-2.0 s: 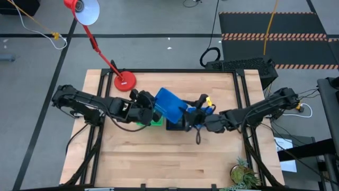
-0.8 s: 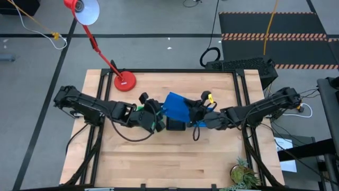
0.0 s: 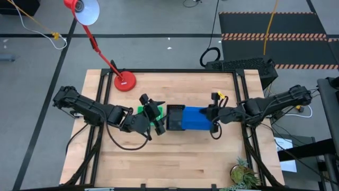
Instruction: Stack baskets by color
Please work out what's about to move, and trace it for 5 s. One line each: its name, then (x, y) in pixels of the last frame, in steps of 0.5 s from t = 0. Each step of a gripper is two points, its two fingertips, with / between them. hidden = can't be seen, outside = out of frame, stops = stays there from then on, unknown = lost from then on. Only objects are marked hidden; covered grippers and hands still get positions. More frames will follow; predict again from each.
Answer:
robot's left gripper: (165, 102)/(171, 113) (166, 103)/(171, 114) (167, 103)/(171, 113) (167, 103)/(171, 113) (167, 103)/(171, 113) (167, 103)/(171, 114) (167, 103)/(171, 114) (164, 100)/(168, 110) (160, 105)/(161, 107) (150, 114)/(150, 114) (145, 116)/(145, 116)
robot's right gripper: (198, 110)/(198, 110) (202, 108)/(202, 108) (202, 105)/(202, 105) (202, 105)/(202, 105) (202, 104)/(202, 104) (201, 106)/(201, 106) (200, 108)/(200, 105) (203, 103)/(203, 99) (208, 102)/(208, 102) (207, 109)/(207, 109) (208, 113)/(208, 113)

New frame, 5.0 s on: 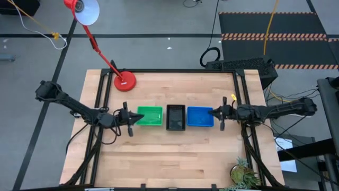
robot's left gripper: (145, 116)/(145, 116) (140, 119)/(140, 119) (137, 115)/(137, 116) (136, 115)/(136, 115) (136, 115)/(136, 115) (134, 114)/(134, 114) (131, 111)/(131, 111) (132, 114)/(132, 114) stops

